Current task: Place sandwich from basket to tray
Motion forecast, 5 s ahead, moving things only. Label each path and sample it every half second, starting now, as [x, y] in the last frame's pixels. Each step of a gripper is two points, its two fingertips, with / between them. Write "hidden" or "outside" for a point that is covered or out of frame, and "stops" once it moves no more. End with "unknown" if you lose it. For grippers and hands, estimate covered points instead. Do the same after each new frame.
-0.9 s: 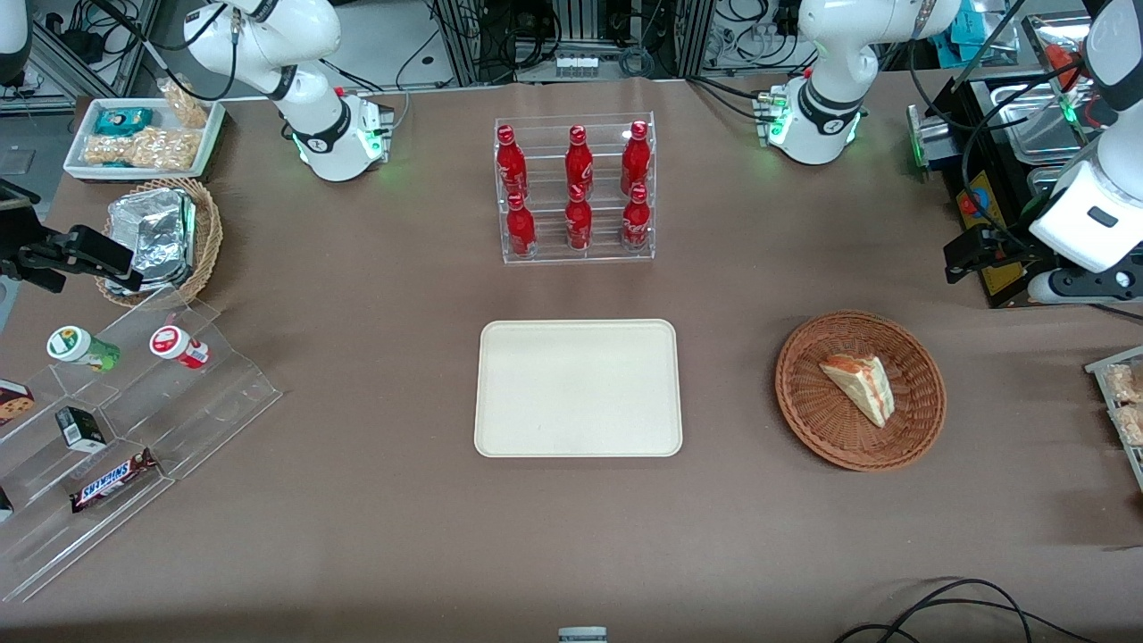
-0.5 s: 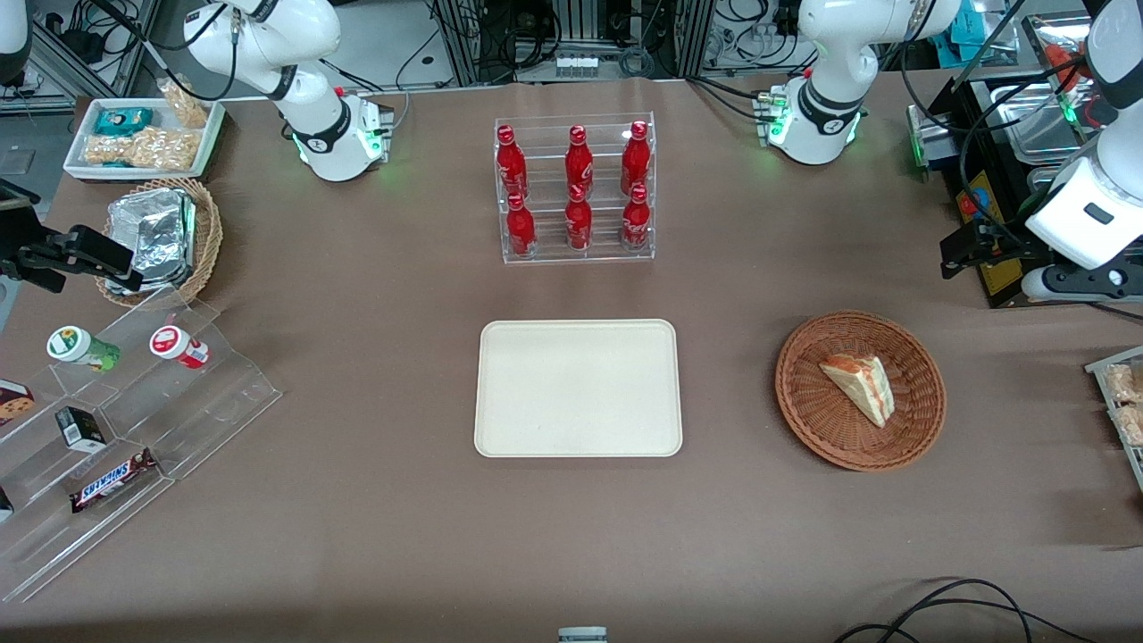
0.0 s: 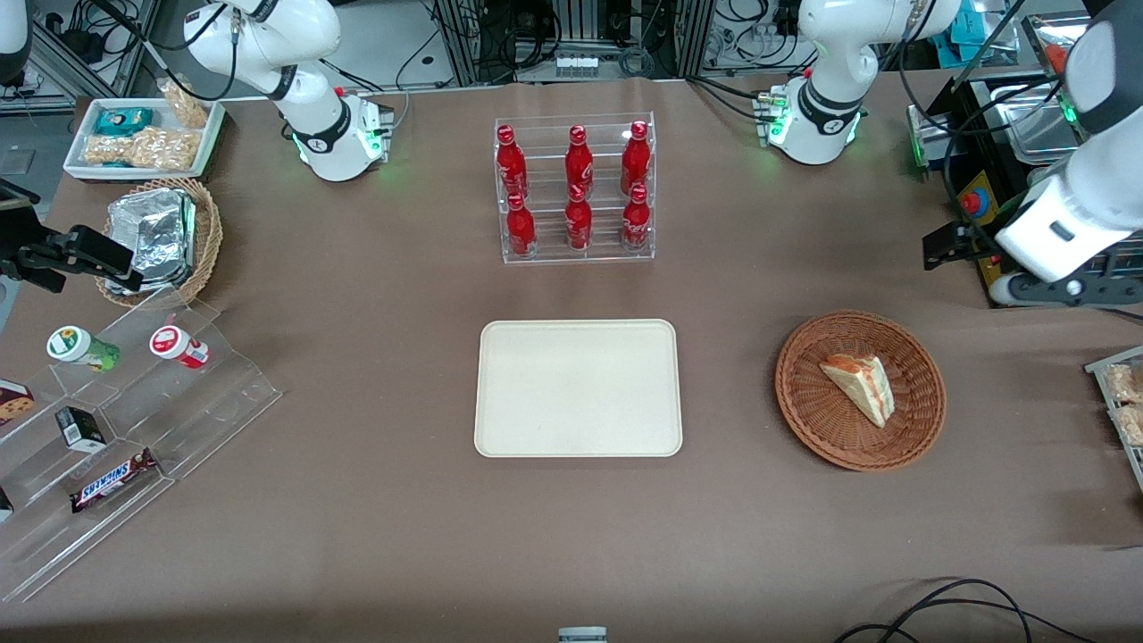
triangular sandwich: [861, 386] [861, 386] [861, 384] [861, 375] [861, 365] [732, 392] [635, 386] [587, 381] stops
gripper: [929, 264]/[998, 266] [870, 327]/[925, 328] [861, 373]/[891, 339] [855, 393]/[871, 357] [863, 362]/[872, 349] [725, 375]/[732, 371] [622, 378]/[629, 377] [585, 354]/[592, 353] [573, 363]/[591, 360] [578, 336]/[632, 325] [685, 356]/[738, 332]

